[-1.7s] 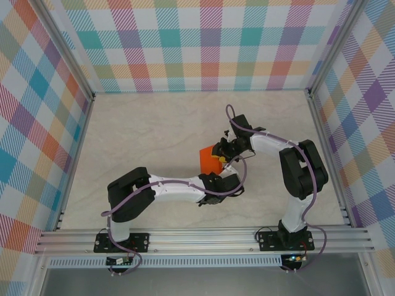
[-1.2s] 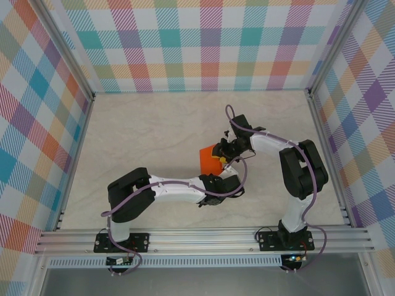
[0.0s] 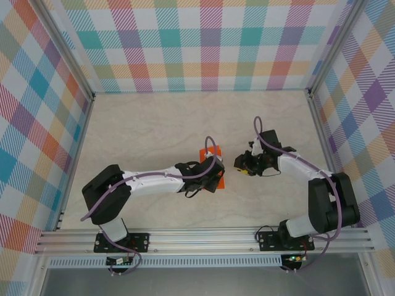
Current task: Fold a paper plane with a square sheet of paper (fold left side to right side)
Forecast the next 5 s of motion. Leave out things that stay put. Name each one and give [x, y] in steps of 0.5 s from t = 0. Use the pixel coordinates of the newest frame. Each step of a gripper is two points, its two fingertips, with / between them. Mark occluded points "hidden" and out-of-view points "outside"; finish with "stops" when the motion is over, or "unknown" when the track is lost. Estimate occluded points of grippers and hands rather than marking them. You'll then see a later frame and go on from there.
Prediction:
robot's left gripper: [212, 178]/[212, 178] [206, 176]/[206, 176] stops
robot's right gripper: [233, 166]/[238, 169] [218, 183]/[221, 184] [218, 183]/[221, 184] [218, 183]/[221, 184] [218, 183]/[221, 184] [218, 183]/[221, 184] [218, 183]/[221, 184] [219, 183]/[221, 184] [219, 183]/[221, 184] [219, 183]/[221, 184] [220, 180]/[222, 180]

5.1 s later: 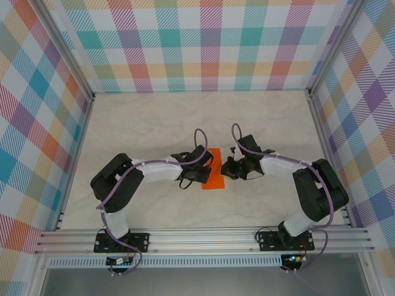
robot's left gripper: [203, 174]/[203, 174] [203, 174]/[203, 174] [203, 174]/[203, 174] [202, 174]/[202, 174] [198, 169]/[206, 172] [207, 177]/[213, 180] [207, 183]/[212, 184] [206, 184]/[210, 185] [205, 184]/[207, 185] [203, 186]/[203, 186] [196, 190]/[196, 190]
robot's right gripper: [220, 175]/[221, 175] [210, 168]/[210, 168] [211, 171]/[211, 171] [213, 171]/[213, 171] stops

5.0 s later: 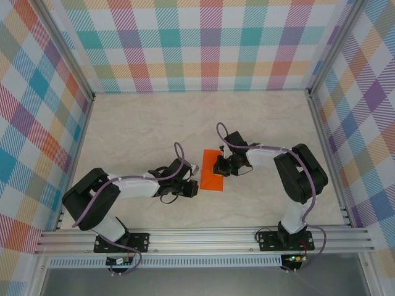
robot's left gripper: [196, 190]/[196, 190] [204, 185]/[204, 185] [203, 187]/[203, 187] [202, 186]/[202, 186] [202, 185]/[202, 185] [202, 185]/[202, 185] [202, 185]/[202, 185] [204, 181]/[204, 181] stops
robot's right gripper: [215, 173]/[215, 173] [215, 173]/[215, 173] [215, 173]/[215, 173] [217, 169]/[218, 169] [208, 179]/[208, 179] [207, 174]/[207, 174] [211, 176]/[211, 176] [211, 176]/[211, 176] [211, 176]/[211, 176] [207, 177]/[207, 177] [209, 179]/[209, 179]

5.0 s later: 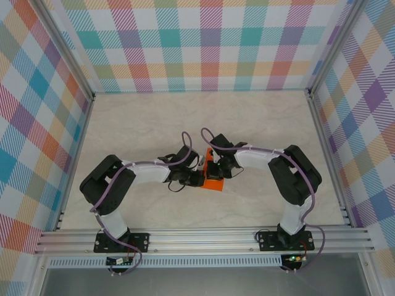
robot's left gripper: [202, 182]/[202, 182] [202, 182]/[202, 182] [203, 181]/[203, 181] [203, 179]/[203, 179] [203, 179]/[203, 179] [214, 174]/[214, 174] [213, 179]/[213, 179] [213, 179]/[213, 179] [212, 178]/[212, 178] [211, 179]/[211, 179] [205, 182]/[205, 182]
robot's right gripper: [209, 179]/[209, 179] [212, 177]/[212, 177] [221, 171]/[221, 172] [224, 171]/[224, 171] [229, 169]/[229, 169] [229, 169]/[229, 169] [232, 169]/[232, 169] [221, 168]/[221, 168] [221, 172]/[221, 172] stops

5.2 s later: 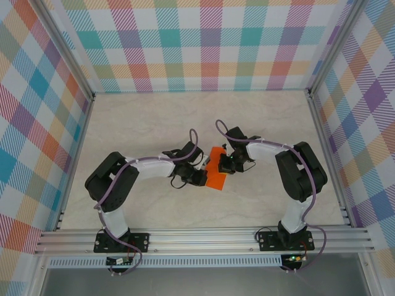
orange paper sheet: [217, 168] [217, 168] [217, 168] [216, 168] [217, 160] [222, 126] [212, 117] [208, 120] [208, 130] [203, 141] [196, 150]
robot's left gripper: [204, 182]/[204, 182] [199, 167]/[206, 168] [204, 171]/[205, 172] [204, 170]/[204, 170] [191, 165]/[200, 165] [179, 141]/[187, 139] [195, 132]/[197, 135] [199, 132]/[200, 134] [198, 135]/[198, 135] [197, 156]/[197, 156] [192, 163]/[192, 163]
robot's right gripper: [220, 172]/[221, 172] [219, 152]/[233, 153] [219, 173]/[233, 176] [211, 168]/[222, 172] [212, 167]/[213, 167] [222, 130]/[222, 130] [212, 124]/[212, 124] [207, 128]/[207, 128] [211, 134]/[214, 133] [254, 147]/[277, 151] [270, 156]/[297, 161]

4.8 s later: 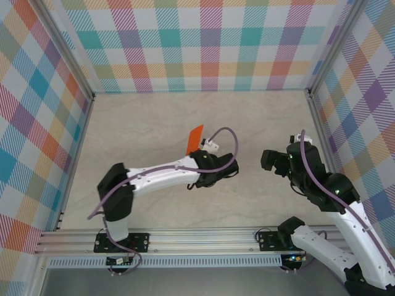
orange paper sheet: [194, 146] [198, 156] [202, 166] stops
robot's left gripper: [192, 157]/[192, 157] [200, 168]/[202, 170] [206, 170]/[216, 177] [175, 161]/[191, 161] [182, 160]/[193, 155] [183, 162]/[194, 157] [185, 166]/[195, 160] [190, 167]/[196, 164] [194, 169]/[196, 167] stops
robot's right gripper: [267, 154]/[293, 159] [273, 158]/[300, 163] [274, 161]/[301, 166] [232, 156]/[251, 158] [203, 151]/[209, 152] [203, 150]/[210, 151] [204, 152]/[211, 153] [204, 152]/[211, 153] [203, 152]/[210, 153] [202, 150]/[214, 150] [202, 187]/[215, 176]

